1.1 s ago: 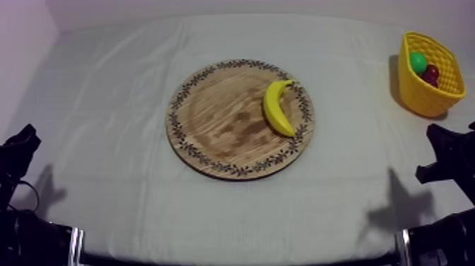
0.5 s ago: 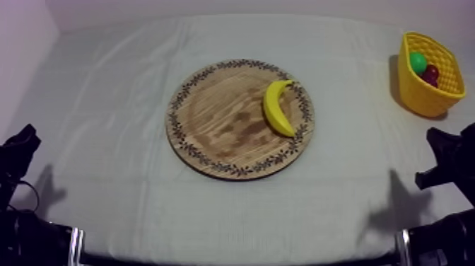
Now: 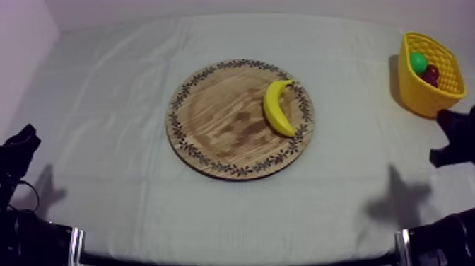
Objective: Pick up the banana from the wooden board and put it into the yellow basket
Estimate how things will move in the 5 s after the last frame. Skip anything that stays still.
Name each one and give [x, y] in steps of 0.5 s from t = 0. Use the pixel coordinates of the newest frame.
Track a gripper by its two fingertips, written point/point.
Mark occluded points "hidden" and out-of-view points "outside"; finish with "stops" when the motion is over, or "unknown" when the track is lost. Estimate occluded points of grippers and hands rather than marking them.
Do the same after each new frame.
yellow banana: [275, 109] [275, 109] [275, 109] [275, 109] [275, 109] [275, 109] [275, 109] [279, 107] [288, 100] [343, 64] [401, 38]
robot's right gripper: [447, 123]/[447, 123] [462, 55]/[462, 55] [410, 17]/[411, 17] [337, 46]/[344, 44] [287, 70]/[317, 59] [273, 92]/[304, 81] [268, 111]/[298, 99] [265, 117]/[288, 106] [284, 102]/[301, 95] [336, 63]/[355, 60] [405, 32]/[422, 35]

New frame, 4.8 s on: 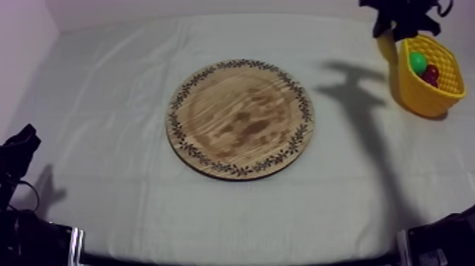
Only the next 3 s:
yellow banana: [386, 38] [425, 38] [437, 53] [423, 84] stops
robot's right gripper: [383, 37]/[401, 39] [423, 33]/[440, 38] [435, 45]/[455, 53] [436, 29]/[461, 38] [455, 28]/[462, 31] [460, 79]/[460, 79] [443, 130]/[443, 130]

